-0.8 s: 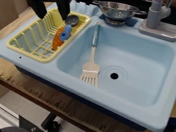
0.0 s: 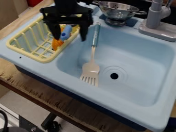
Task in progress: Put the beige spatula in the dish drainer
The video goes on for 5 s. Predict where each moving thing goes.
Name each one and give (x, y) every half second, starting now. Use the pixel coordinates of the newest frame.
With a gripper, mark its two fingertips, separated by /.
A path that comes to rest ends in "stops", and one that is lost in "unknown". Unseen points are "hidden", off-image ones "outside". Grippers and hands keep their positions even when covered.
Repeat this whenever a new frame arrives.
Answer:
beige spatula with teal handle: (92, 58) (92, 58) (92, 58) (92, 58) (93, 58) (94, 59) (95, 55) (107, 47) (115, 50) (120, 56) (125, 63)
black robot gripper: (57, 40)/(83, 41) (66, 42)/(91, 44) (74, 45)/(99, 47) (83, 47)/(107, 50) (87, 48)/(104, 50) (89, 50)/(100, 50) (87, 44)/(96, 43) (90, 38)/(99, 33) (97, 45)/(104, 39) (104, 55)/(109, 48) (110, 65)/(113, 57)

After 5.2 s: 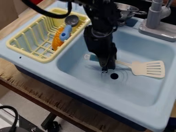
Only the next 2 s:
black robot gripper: (113, 69)/(115, 61) (112, 76)/(119, 58) (105, 66)/(118, 49) (83, 51)/(105, 39) (62, 42)/(89, 34)

